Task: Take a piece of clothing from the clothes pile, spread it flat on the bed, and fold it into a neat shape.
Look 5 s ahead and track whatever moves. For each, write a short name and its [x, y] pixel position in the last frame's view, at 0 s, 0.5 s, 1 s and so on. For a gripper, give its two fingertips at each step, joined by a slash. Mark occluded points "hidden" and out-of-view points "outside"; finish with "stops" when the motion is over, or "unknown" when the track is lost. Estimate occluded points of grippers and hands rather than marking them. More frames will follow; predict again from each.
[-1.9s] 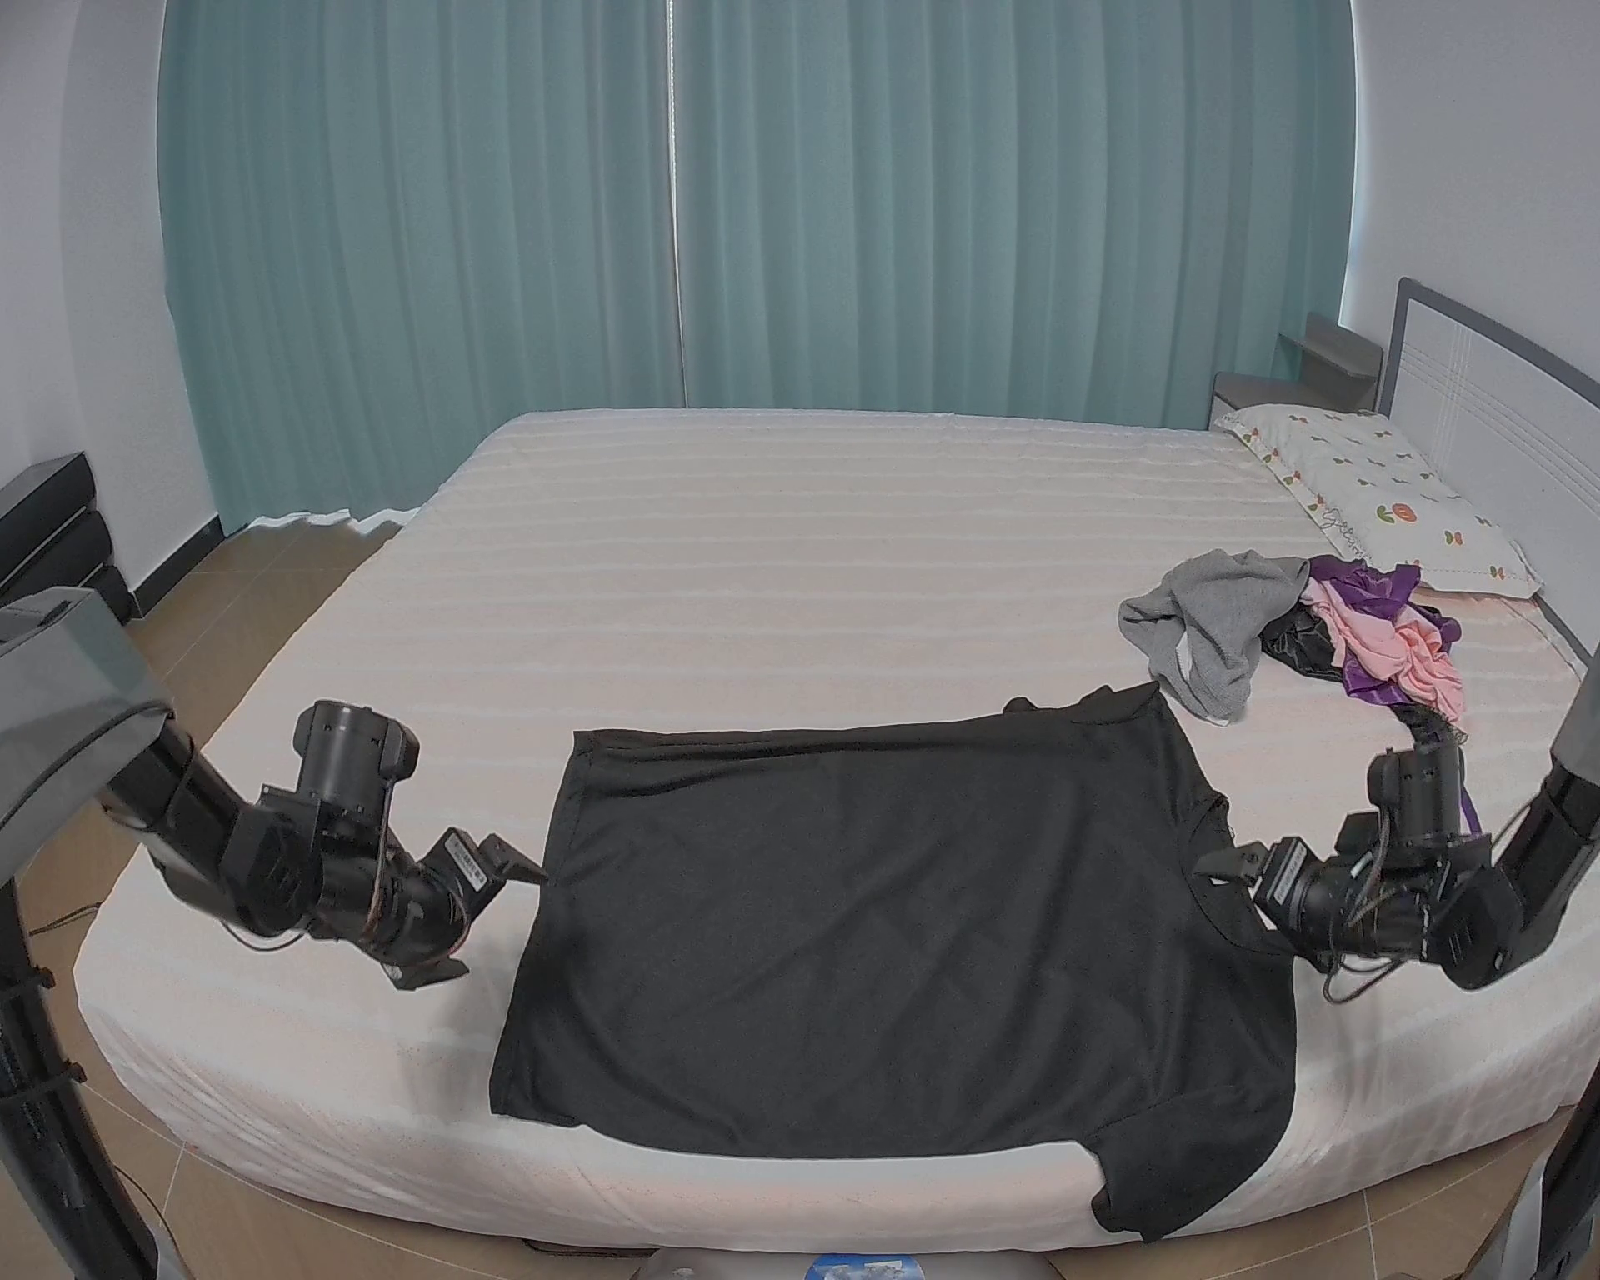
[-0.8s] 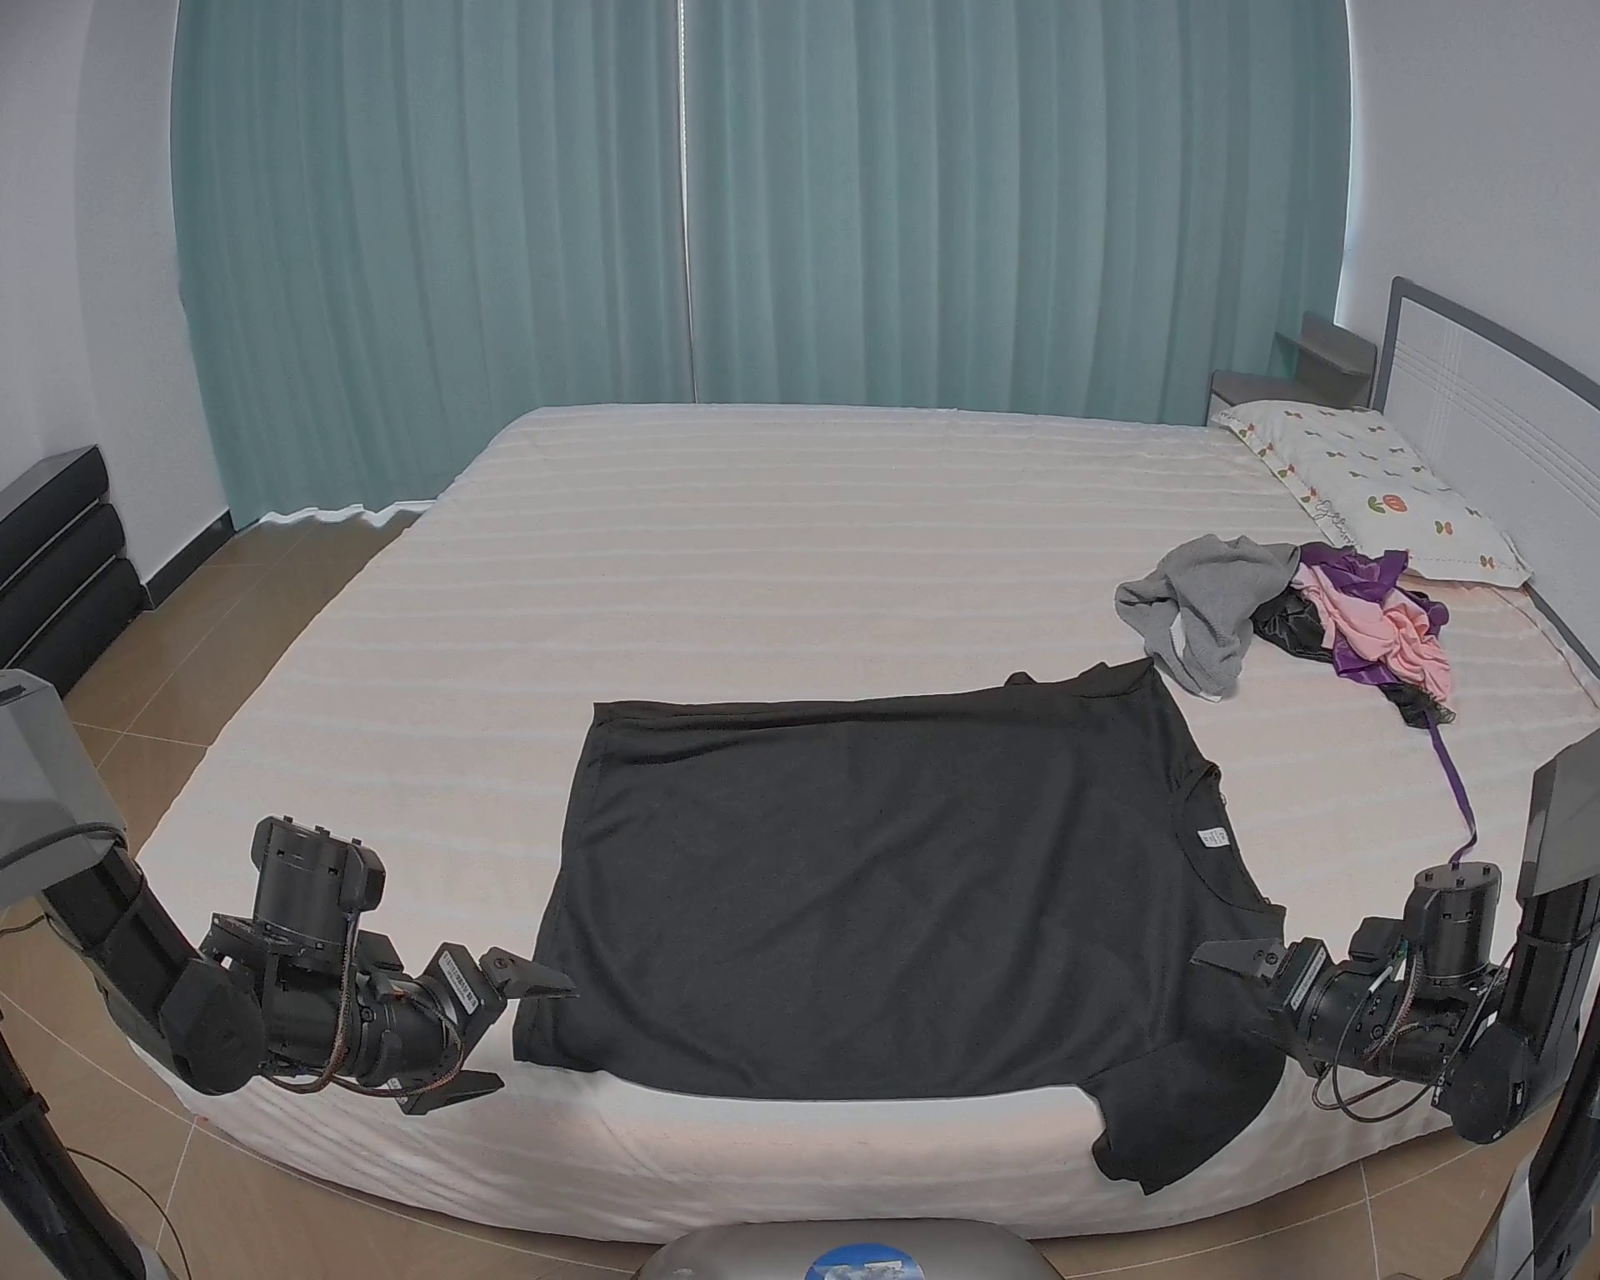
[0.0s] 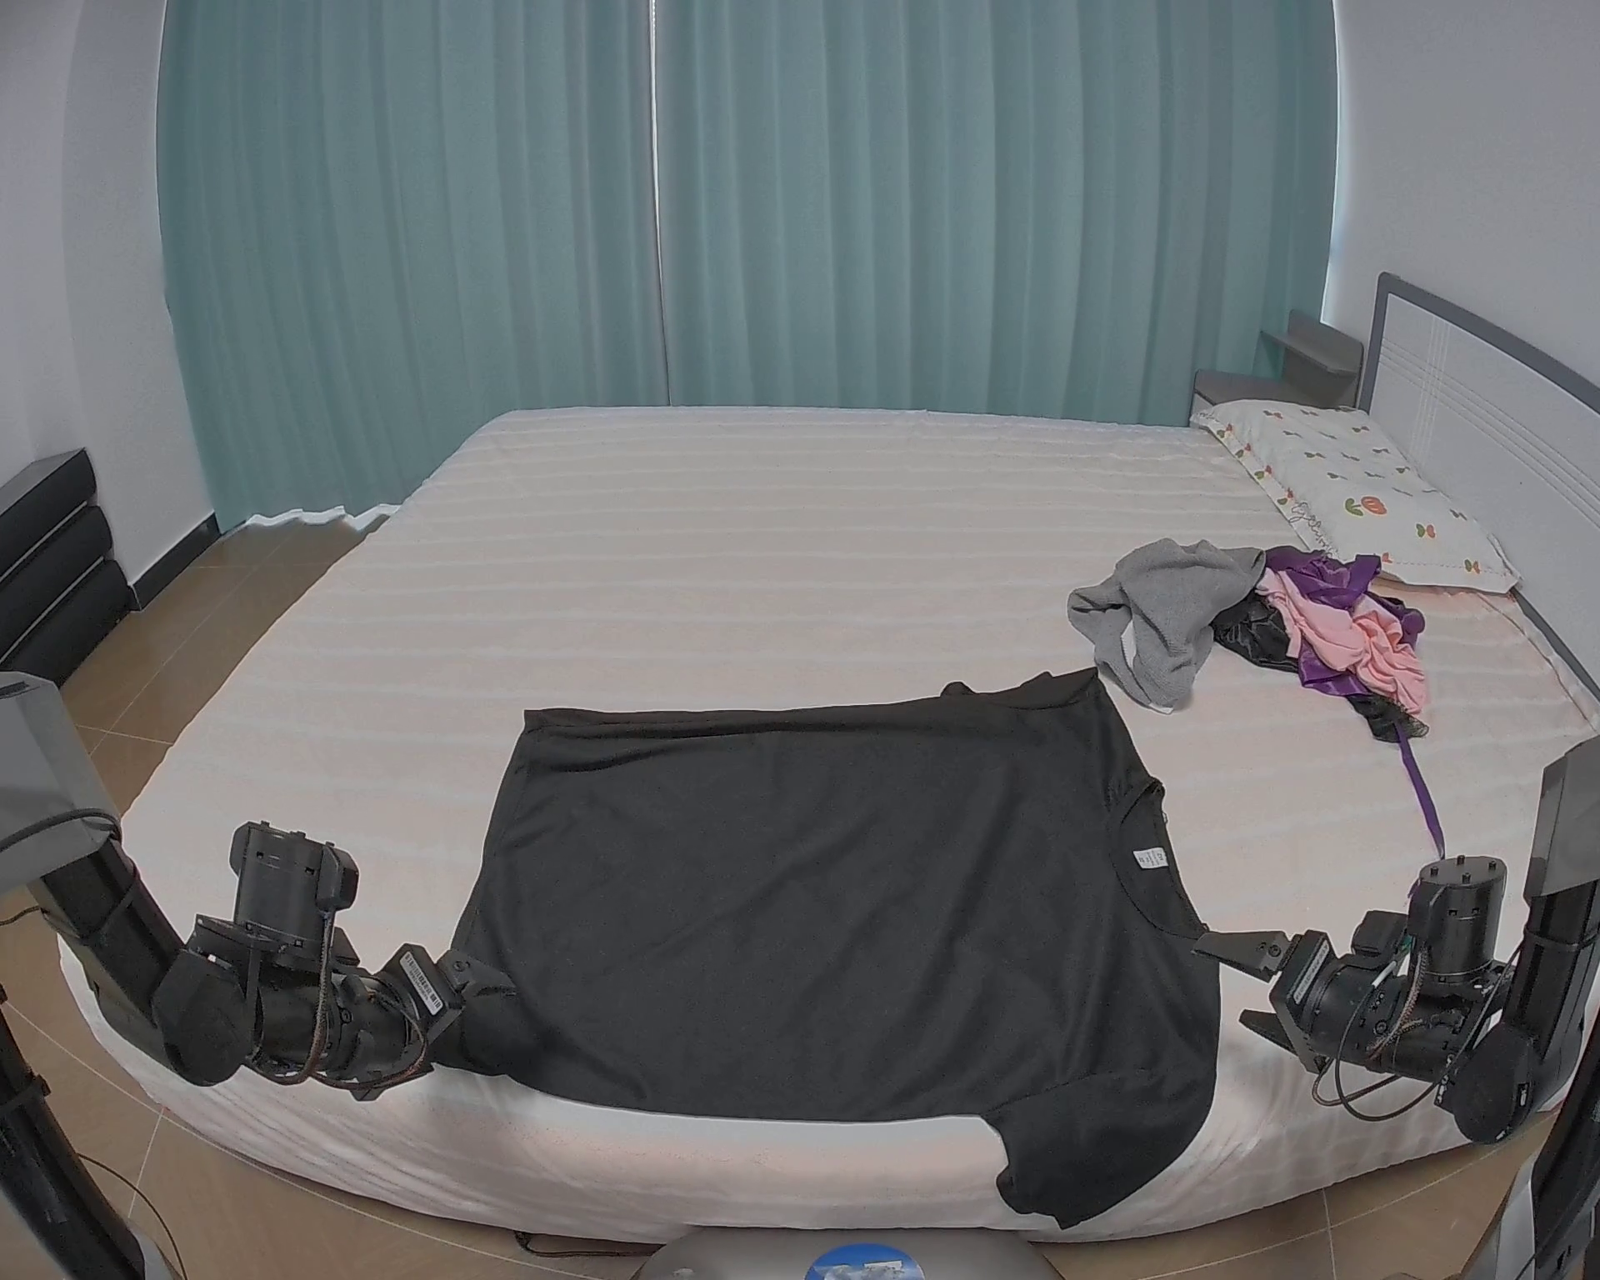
robot's left gripper: [432, 1066]/[509, 990] [418, 1065]/[496, 996] [433, 1067]/[482, 1026] [436, 1074]/[441, 1071] [422, 1089]/[428, 1087] [414, 1094]/[420, 1092] [417, 1091]/[423, 1089] [422, 1081]/[428, 1078] [435, 1068]/[441, 1065] stops
robot's right gripper: [1201, 949]/[1245, 1018] [1200, 951]/[1244, 1021] [1200, 951]/[1244, 1020] [1202, 962]/[1250, 1029] [1193, 1002]/[1252, 1059] [1177, 1023]/[1239, 1074] [1172, 1028]/[1222, 1065] [1211, 996]/[1214, 998] [1196, 940]/[1200, 944] [1181, 915]/[1234, 969] [1159, 1030]/[1218, 1061]

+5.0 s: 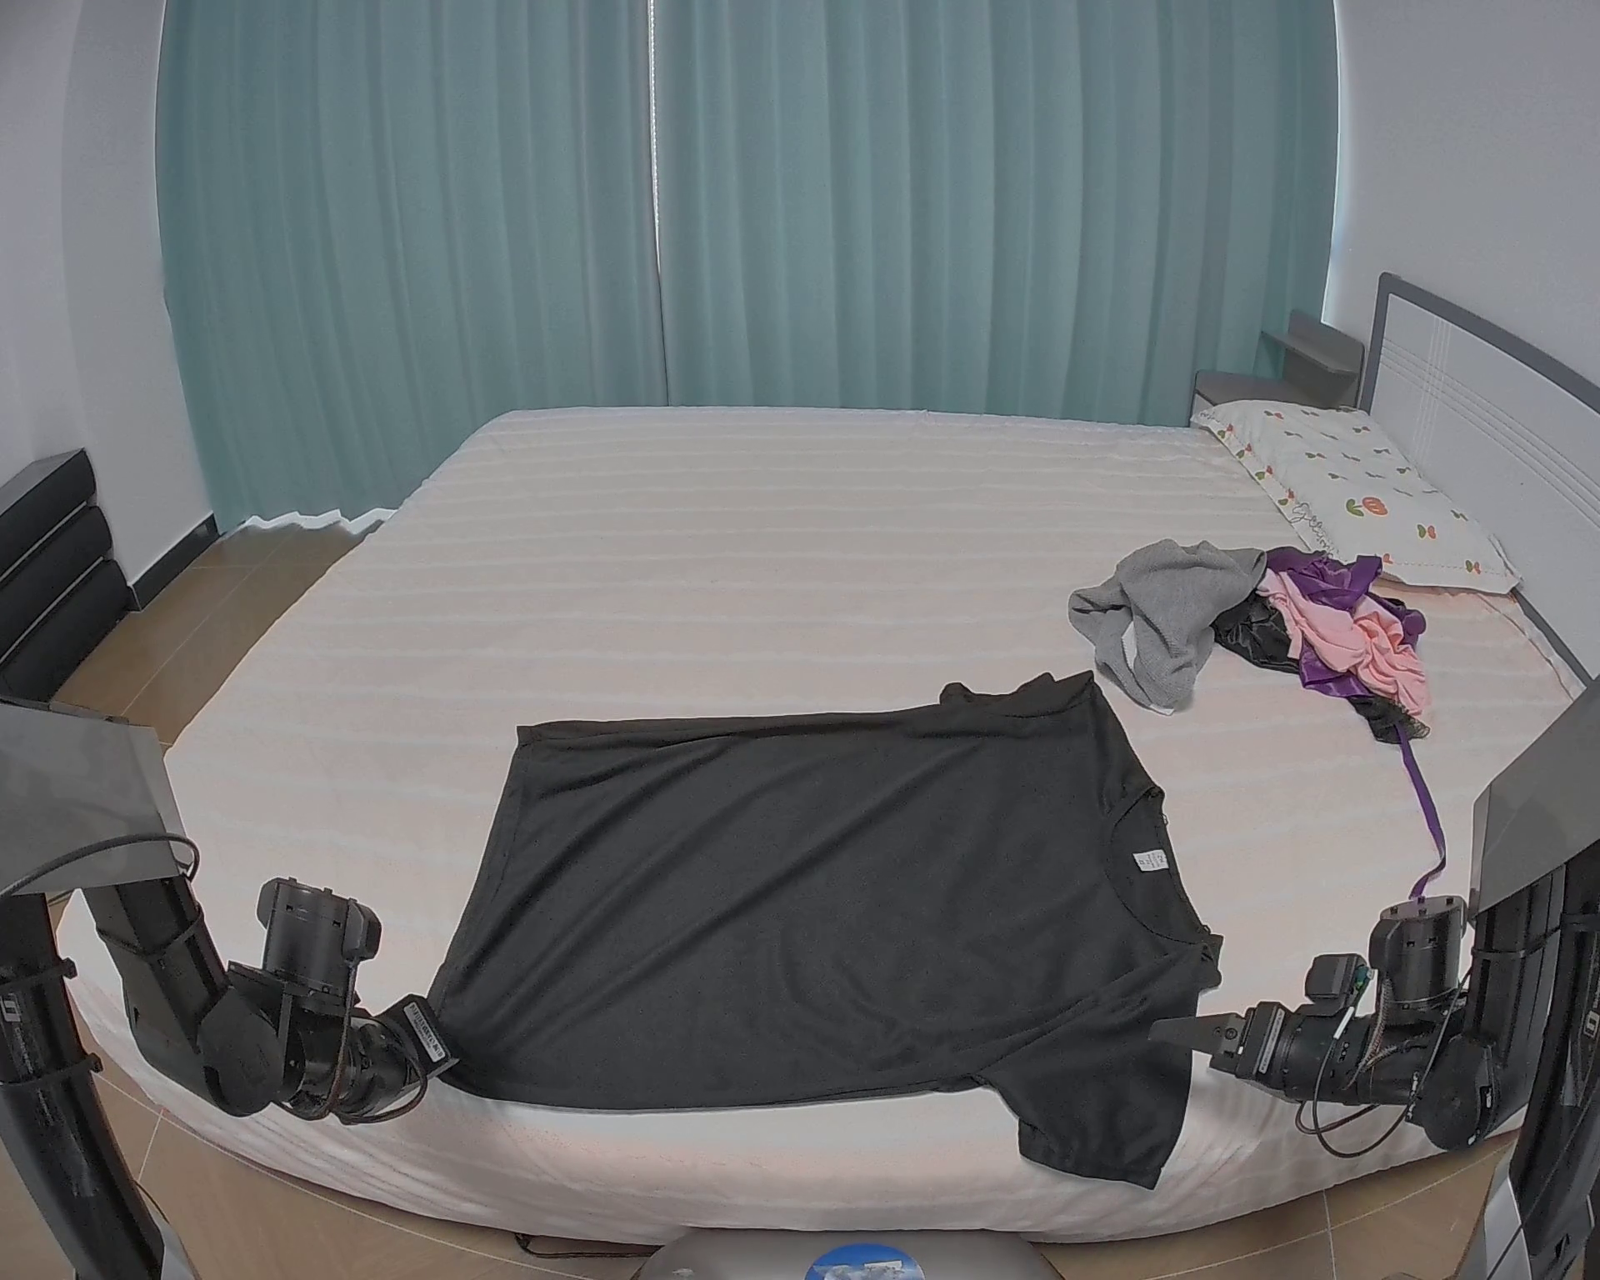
black T-shirt: [845, 910] [845, 910] [845, 910] [846, 911] [848, 915] [852, 922] [857, 947] [861, 977] [864, 1007] [865, 1025] [865, 1027]
robot's left gripper: [434, 1066]/[440, 1063] [435, 1068]/[440, 1064] [435, 1068]/[440, 1065] [438, 1073]/[443, 1070] [432, 1067]/[437, 1064] [423, 1081]/[428, 1079] [416, 1113]/[422, 1112] [398, 1159]/[405, 1159] [381, 1180]/[388, 1180] [371, 1196]/[378, 1198] [362, 1184]/[369, 1185]
robot's right gripper: [1156, 1033]/[1215, 1063] [1132, 1068]/[1196, 1093] [1136, 1064]/[1182, 1083] [1184, 1065]/[1187, 1067] [1201, 1085]/[1205, 1086] [1229, 1124]/[1233, 1125] [1257, 1165]/[1261, 1165] [1272, 1187]/[1277, 1187] [1287, 1206]/[1292, 1205] [1301, 1218]/[1306, 1217] [1316, 1208]/[1320, 1207]

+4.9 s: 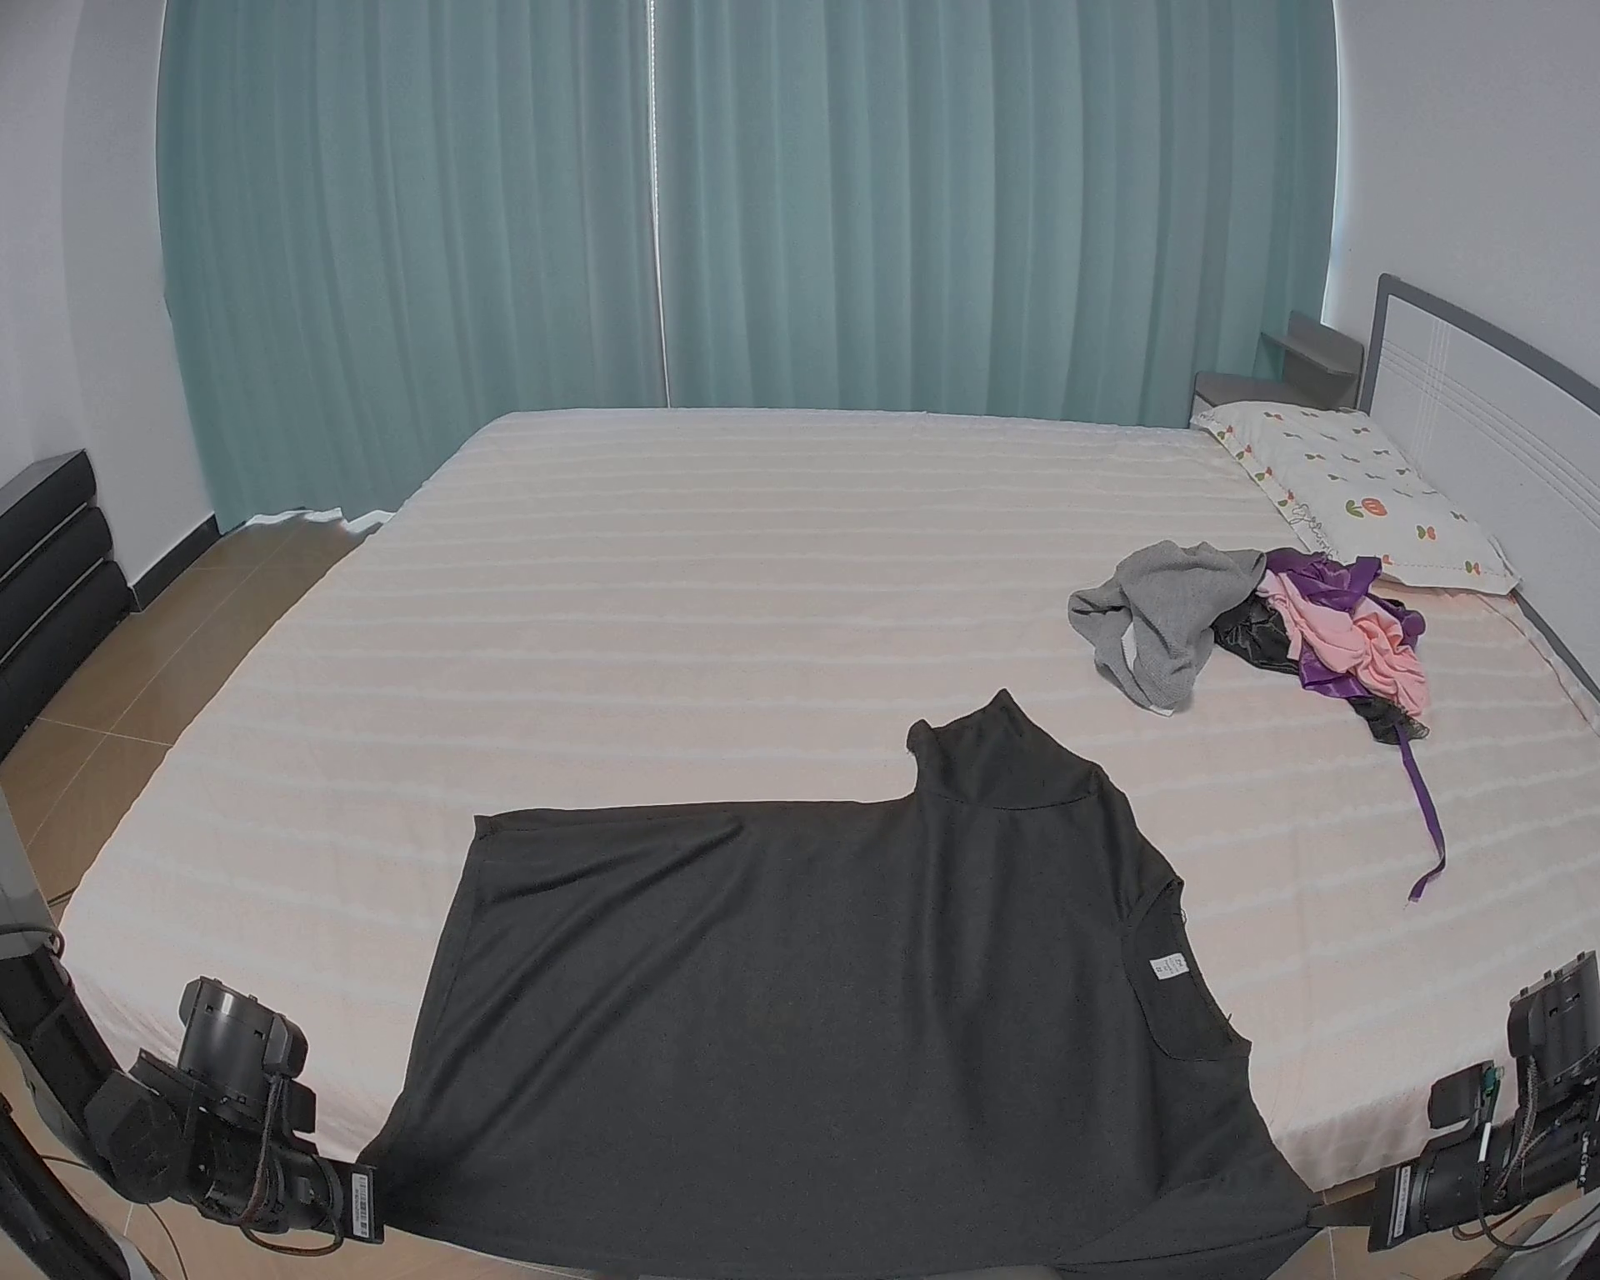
black T-shirt: [865, 1037] [863, 988] [855, 973] [845, 968] [848, 975] [845, 968] [843, 965] [843, 965] [842, 955] [841, 943] [840, 930]
robot's left gripper: [360, 1202]/[367, 1204] [375, 1079]/[382, 1078] [384, 1001]/[391, 999] [389, 1012]/[395, 1010] [374, 1059]/[380, 1057] [403, 1000]/[409, 998] [433, 974]/[439, 971] [403, 997]/[484, 956] [395, 1003]/[478, 940] [411, 1035]/[478, 950] [414, 1045]/[478, 958]
robot's right gripper: [1315, 1217]/[1319, 1216] [1309, 1125]/[1313, 1125] [1283, 1038]/[1287, 1038] [1260, 992]/[1265, 993] [1280, 1043]/[1284, 1043] [1252, 990]/[1256, 991] [1203, 954]/[1207, 955] [1145, 937]/[1223, 971] [1135, 945]/[1207, 983] [1112, 1000]/[1169, 1061] [1104, 994]/[1155, 1065]

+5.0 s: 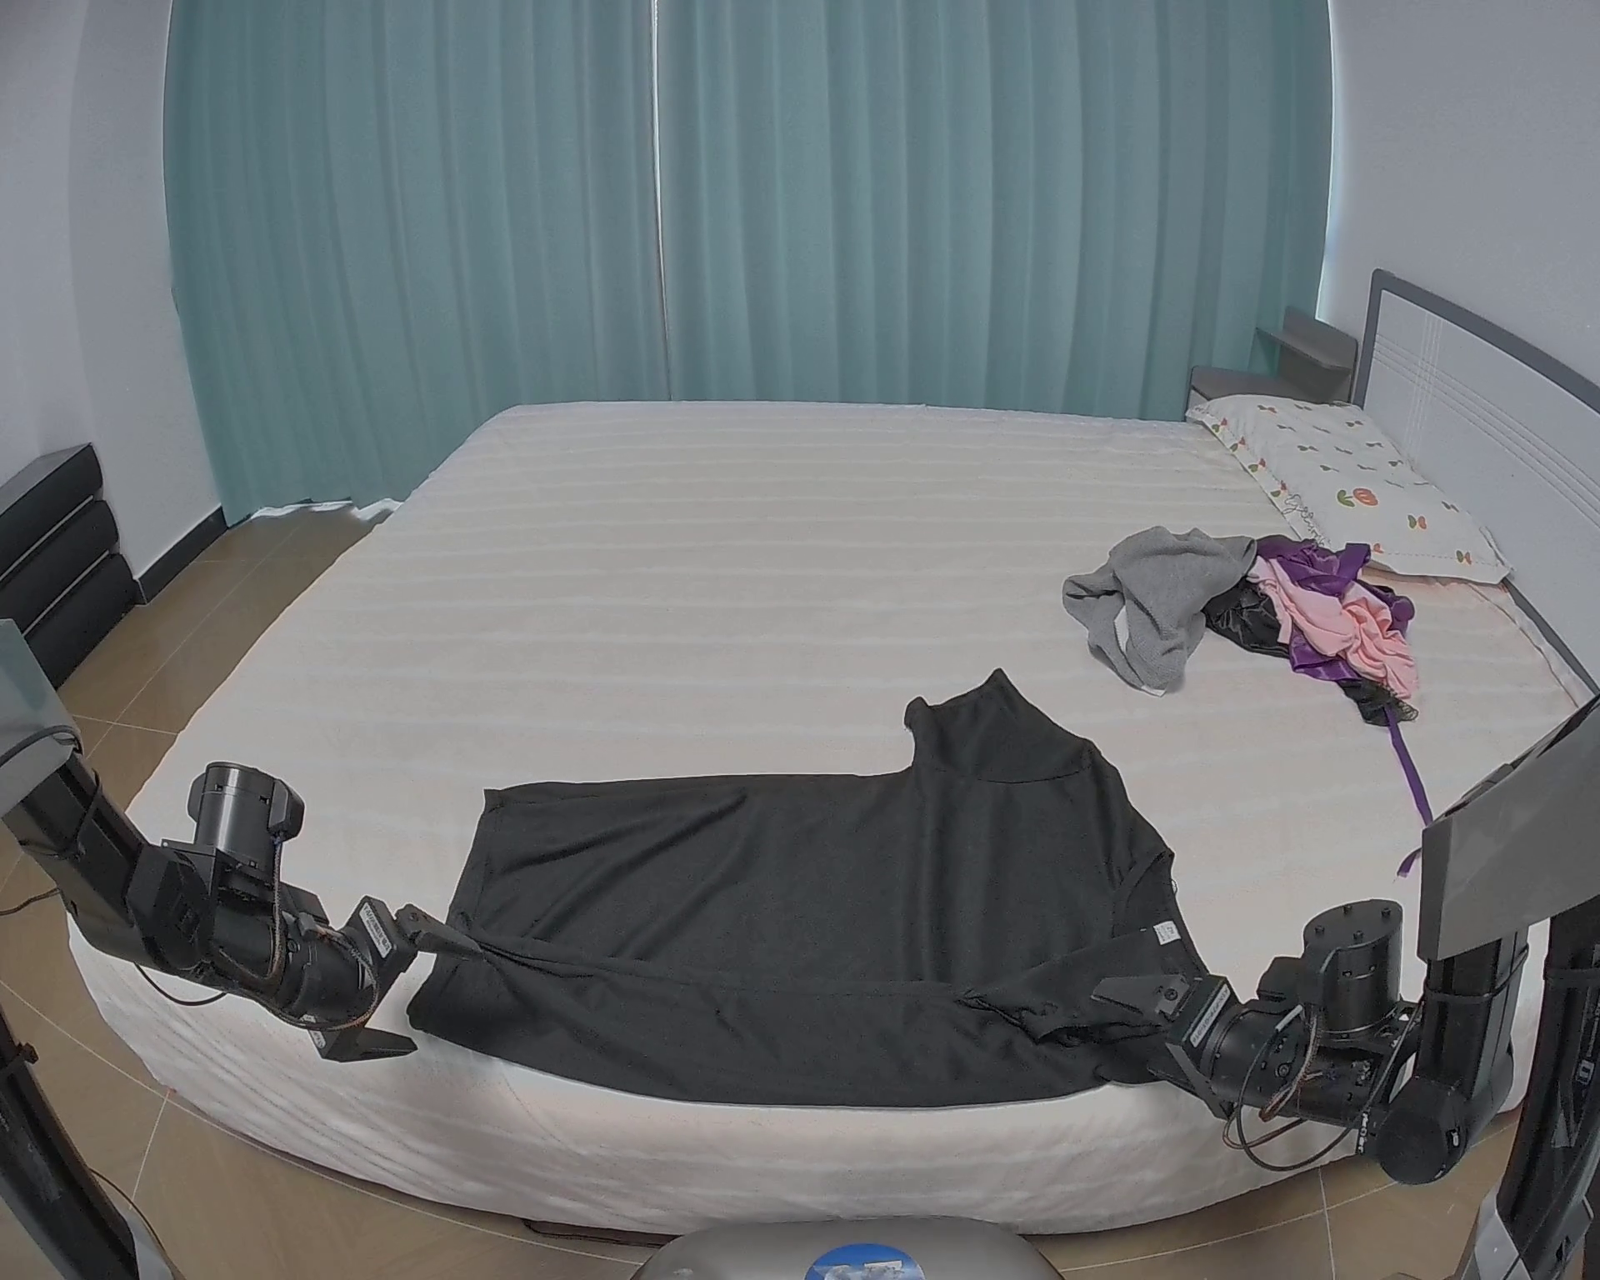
black T-shirt: [840, 930] [840, 928] [840, 927] [840, 927] [840, 928] [842, 930] [843, 930] [843, 950] [845, 973] stops
robot's left gripper: [414, 1045]/[478, 958] [414, 1045]/[479, 959] [414, 1046]/[478, 959] [414, 1046]/[478, 959] [414, 1046]/[478, 960] [414, 1046]/[478, 959] [414, 1046]/[478, 960] [414, 1032]/[474, 939] [418, 968]/[481, 879] [436, 975]/[519, 917] [445, 967]/[527, 907]
robot's right gripper: [1104, 994]/[1155, 1065] [1098, 966]/[1146, 1041] [1101, 964]/[1150, 1038] [1128, 995]/[1130, 999] [1136, 978]/[1138, 983] [1134, 1020]/[1150, 1042] [1144, 984]/[1203, 1048] [1143, 921]/[1201, 987] stops

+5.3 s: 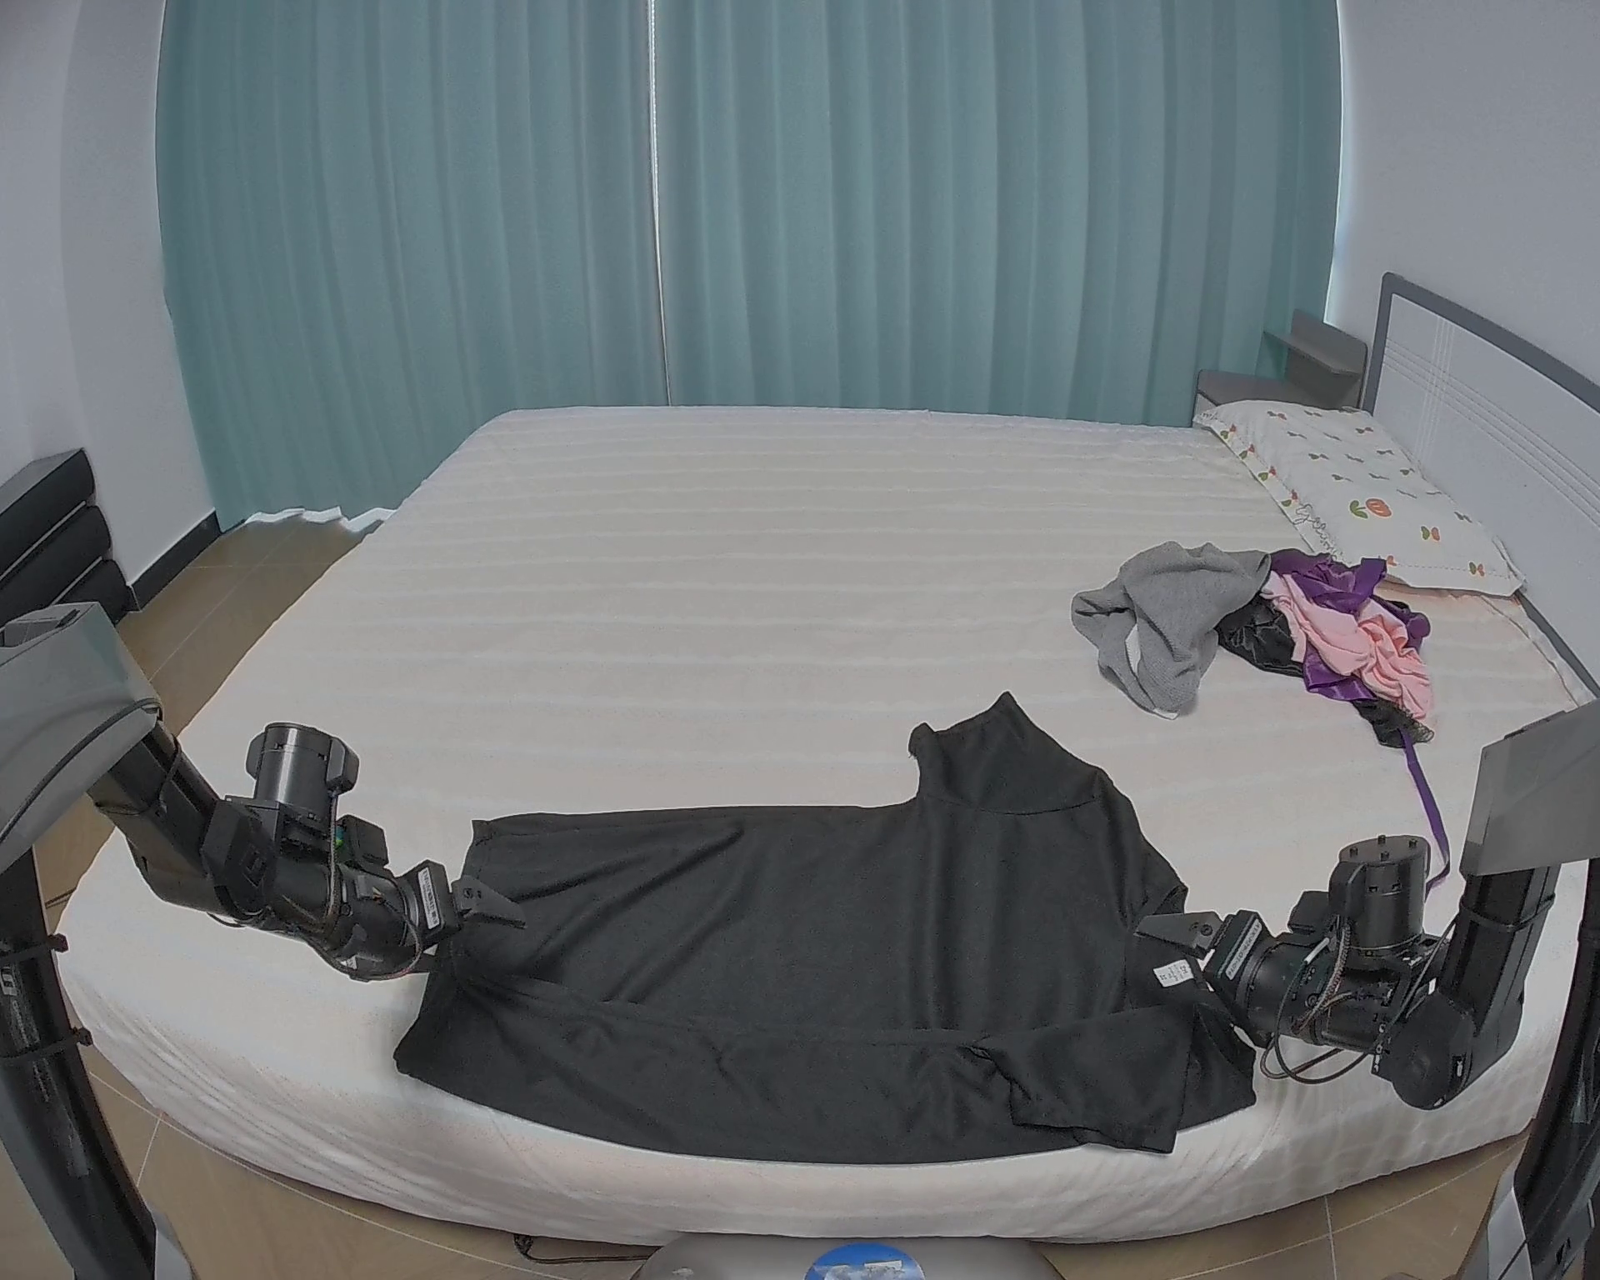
robot's left gripper: [440, 966]/[523, 923] [450, 984]/[531, 943] [484, 977]/[489, 975] [458, 954]/[463, 950] [440, 958]/[444, 954] [436, 961]/[440, 957] [434, 961]/[438, 957] [433, 960]/[437, 956] [429, 962]/[433, 958] [401, 982]/[405, 977] [382, 1006]/[386, 1001]
robot's right gripper: [1143, 932]/[1197, 998] [1138, 935]/[1192, 1001] [1140, 940]/[1196, 1004] [1143, 941]/[1200, 1002] [1145, 952]/[1203, 992] [1130, 985]/[1190, 1009] [1135, 971]/[1197, 992] [1148, 1010]/[1191, 1017] [1185, 995]/[1188, 995] [1214, 991]/[1217, 992] [1234, 978]/[1237, 979]

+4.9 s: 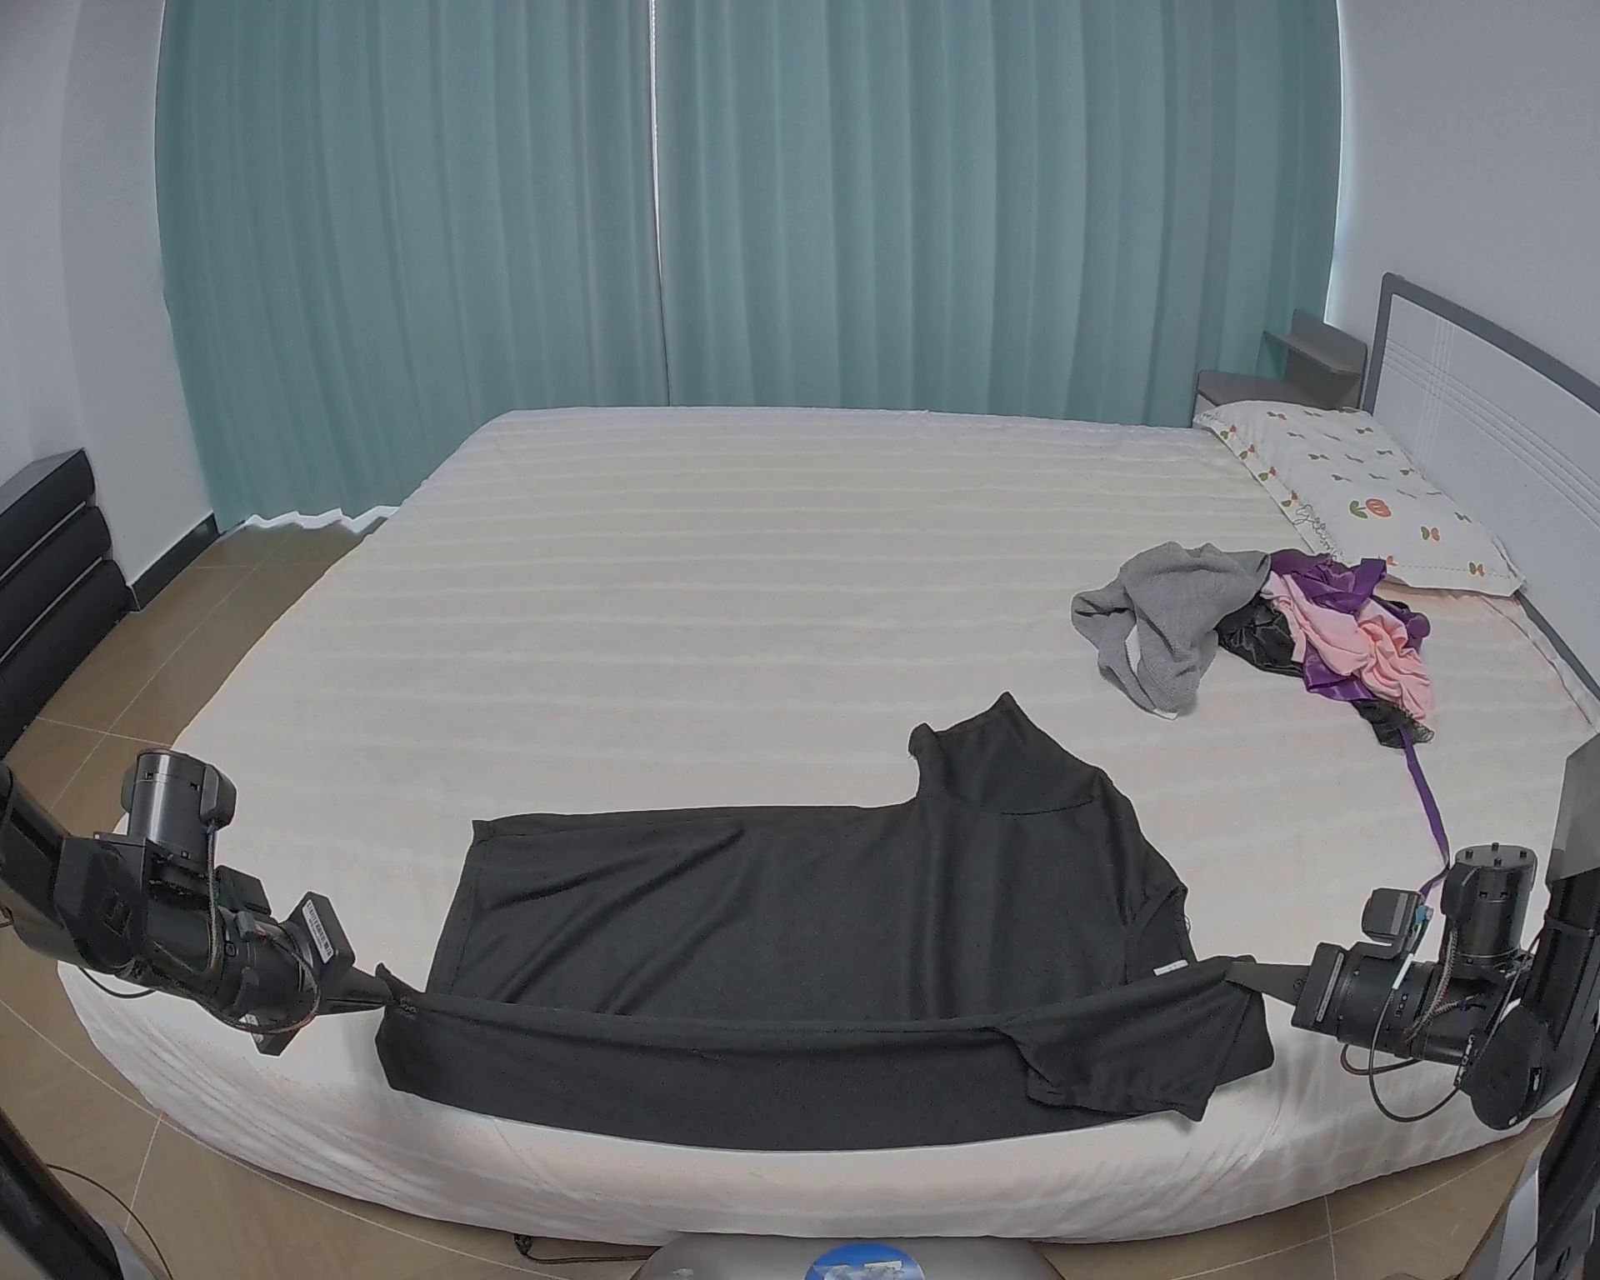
black T-shirt: [843, 968] [843, 968] [843, 968] [843, 968] [841, 966] [840, 965] [840, 968] [840, 972] [841, 982] [842, 1000] [843, 1010]
robot's left gripper: [384, 1001]/[388, 996] [378, 1029]/[382, 1025] [378, 1033]/[382, 1028] [400, 996]/[403, 991] [417, 992]/[421, 988] [440, 989]/[444, 985] [410, 1026]/[481, 946] [395, 1004]/[454, 909] [391, 988]/[445, 888] [391, 913]/[443, 813] [448, 871]/[520, 807]
robot's right gripper: [1233, 972]/[1236, 973] [1248, 1002]/[1251, 1003] [1255, 1003]/[1258, 1004] [1221, 966]/[1225, 967] [1200, 965]/[1203, 967] [1188, 971]/[1191, 973] [1157, 955]/[1217, 985] [1184, 903]/[1231, 963] [1183, 907]/[1230, 966] [1179, 909]/[1227, 968] [1174, 918]/[1222, 976]

